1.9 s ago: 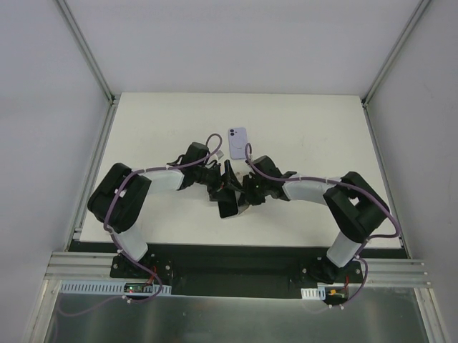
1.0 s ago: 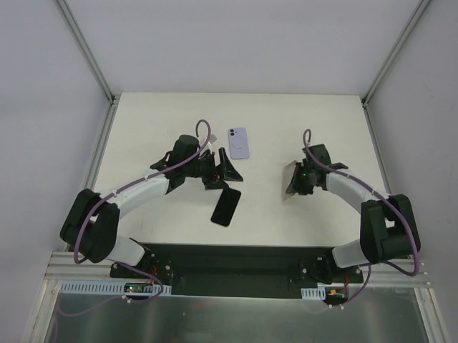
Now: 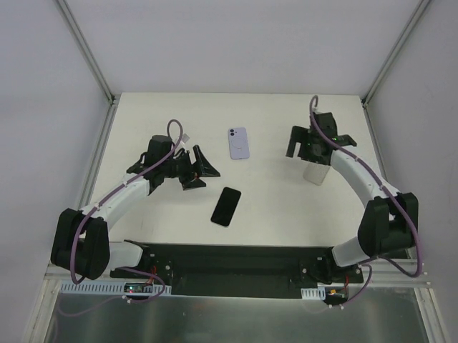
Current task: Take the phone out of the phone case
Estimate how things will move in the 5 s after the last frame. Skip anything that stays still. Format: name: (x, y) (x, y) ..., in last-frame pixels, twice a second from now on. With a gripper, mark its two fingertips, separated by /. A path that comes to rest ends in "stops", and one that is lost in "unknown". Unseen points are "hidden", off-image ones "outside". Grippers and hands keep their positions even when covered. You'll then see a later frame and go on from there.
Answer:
phone in lavender case: (238, 143) (238, 143) (238, 143) (241, 146) (242, 168) (236, 179) (234, 179) (230, 180) (224, 179) stops
robot's left gripper: (207, 183)/(220, 174) (197, 182)/(210, 171) (195, 184)/(208, 174) (195, 186)/(209, 175) (204, 181)/(215, 166) (218, 181)/(227, 166) (224, 177)/(230, 167) (231, 170)/(232, 169) (228, 172)/(229, 170) (226, 174)/(227, 172) (224, 176)/(228, 170)
robot's right gripper: (288, 155)/(310, 159) (234, 155)/(255, 154) (230, 156)/(251, 154) (232, 156)/(249, 154) (239, 179)/(256, 178) (232, 186)/(247, 188) (228, 186)/(243, 188) (228, 190)/(250, 183) (220, 189)/(237, 176) (230, 189)/(234, 184) (232, 186)/(233, 184)

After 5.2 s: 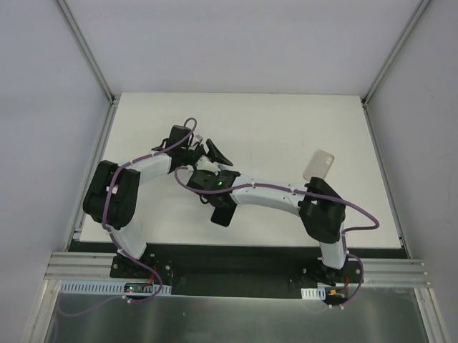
phone in lavender case: (221, 178) hidden (253, 159) (239, 147) (233, 144) (231, 145) (230, 143) (229, 141) (226, 138) (223, 139) (221, 142)
robot's left gripper: (223, 178)/(232, 163) (223, 163)/(232, 149) (225, 160)/(232, 149) (231, 153)/(234, 142) (232, 151)/(234, 142) (231, 151)/(231, 149) (229, 148)/(229, 146) (229, 147)/(229, 145) (227, 144)/(227, 139) (228, 138)/(228, 136) (228, 138)/(228, 132)
robot's right gripper: (235, 185)/(237, 184) (263, 183)/(265, 182) (259, 165)/(260, 166) (247, 154)/(248, 155) (242, 152)/(242, 153) (241, 158)/(241, 159) (242, 159)/(241, 162) (241, 153)/(241, 158) (233, 150)/(233, 151) (230, 151)/(230, 152) (226, 156)/(226, 157)

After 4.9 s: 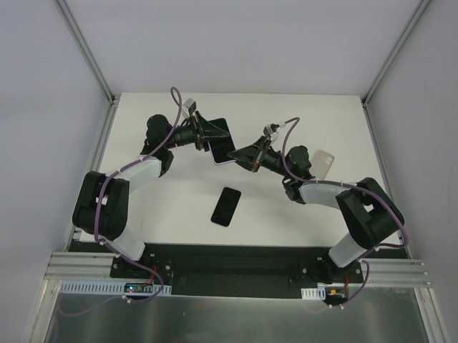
phone in lavender case: (221, 141) (219, 144) (218, 145) (219, 145) (219, 145) (216, 143) (212, 141) (207, 134) (202, 126) (198, 119) (195, 116)
robot's left gripper: (228, 138)/(228, 133) (228, 137)/(228, 132) (228, 135)/(228, 134) (228, 136)/(228, 134) (228, 136)/(228, 134) (228, 136)/(228, 134) (223, 133)/(223, 131) (217, 120)/(217, 119) (214, 112)/(213, 110) (209, 106)/(208, 104) (208, 102)/(206, 100)
robot's right gripper: (227, 154)/(227, 154) (226, 157)/(226, 158) (226, 156)/(226, 158) (236, 160)/(235, 163) (236, 161)/(237, 163) (235, 159)/(236, 161) (229, 156)/(229, 156) (222, 145)/(221, 145) (219, 139)/(219, 139) (215, 134)/(214, 134) (213, 132)/(213, 132)

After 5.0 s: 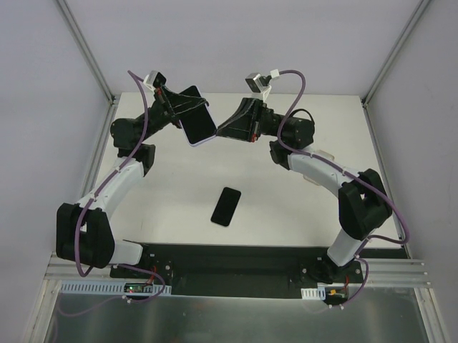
phone in lavender case: (195, 116) (196, 115) (198, 114) (200, 112) (204, 118) (205, 121) (219, 139) (248, 149) (272, 170) (272, 172) (270, 168)
robot's left gripper: (208, 101)/(206, 100) (209, 101)/(207, 99) (211, 102)/(210, 100) (211, 101)/(211, 99) (216, 109)/(216, 108) (215, 111)/(215, 109) (233, 144)/(235, 132) (229, 162)/(235, 149) (225, 157)/(230, 146) stops
robot's right gripper: (213, 132)/(213, 132) (214, 134)/(213, 133) (216, 133)/(216, 133) (215, 129)/(215, 129) (208, 134)/(210, 136) (205, 134)/(205, 134) (221, 150)/(222, 150) (246, 158)/(247, 158) (276, 177)/(278, 177) (273, 179)/(275, 179) (272, 177)/(276, 177)

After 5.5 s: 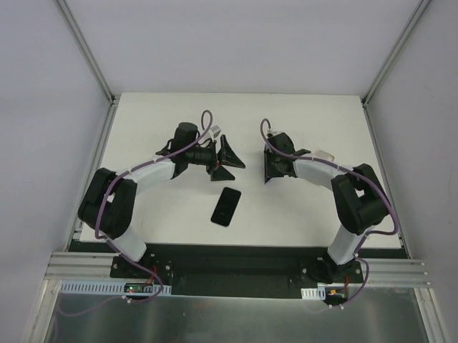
phone in lavender case: (268, 165) (259, 166) (254, 167) (253, 168) (253, 169) (253, 169) (253, 170) (251, 171) (247, 173) (243, 174) (246, 180)
robot's left gripper: (236, 177)/(244, 165) (237, 180)/(247, 169) (236, 181)/(246, 170) (236, 179)/(247, 168) (236, 172)/(248, 162) (239, 171)/(250, 162) (238, 170)/(249, 164) (234, 172)/(244, 167) (231, 173)/(239, 169) (229, 175)/(239, 171) (231, 178)/(237, 176)
robot's right gripper: (267, 175)/(269, 175) (260, 175)/(261, 175) (254, 179)/(259, 178) (253, 179)/(261, 178) (253, 180)/(259, 178) (252, 180)/(258, 179) (253, 180)/(258, 179) (252, 182)/(253, 181) (245, 185)/(247, 184) (243, 186)/(245, 186) (249, 188)/(250, 188)

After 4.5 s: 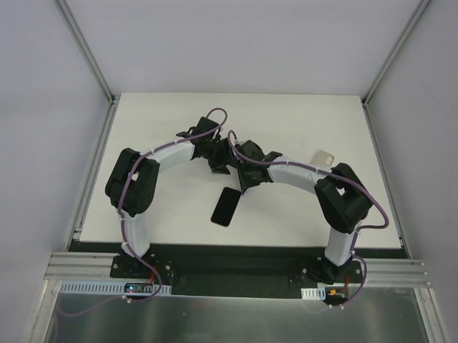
phone in lavender case: (243, 174) (246, 180) (251, 183) (252, 184) (253, 184) (253, 185) (253, 185) (253, 185) (255, 185) (258, 186) (260, 186)
robot's left gripper: (229, 175)/(239, 171) (231, 178)/(237, 176) (238, 182)/(242, 180) (245, 180)/(246, 179) (246, 178)/(247, 178) (241, 181)/(245, 180) (238, 183)/(245, 181) (241, 186)/(247, 184) (245, 187)/(248, 186) (248, 187)/(249, 187) (252, 187)/(253, 187)
robot's right gripper: (243, 186)/(245, 186) (248, 188)/(250, 188) (255, 191)/(256, 190) (256, 191)/(257, 191) (254, 191)/(255, 191) (255, 191)/(256, 191) (255, 192)/(256, 191) (255, 192)/(256, 191) (256, 191)/(258, 190) (258, 190)/(260, 190) (262, 192)/(264, 192)

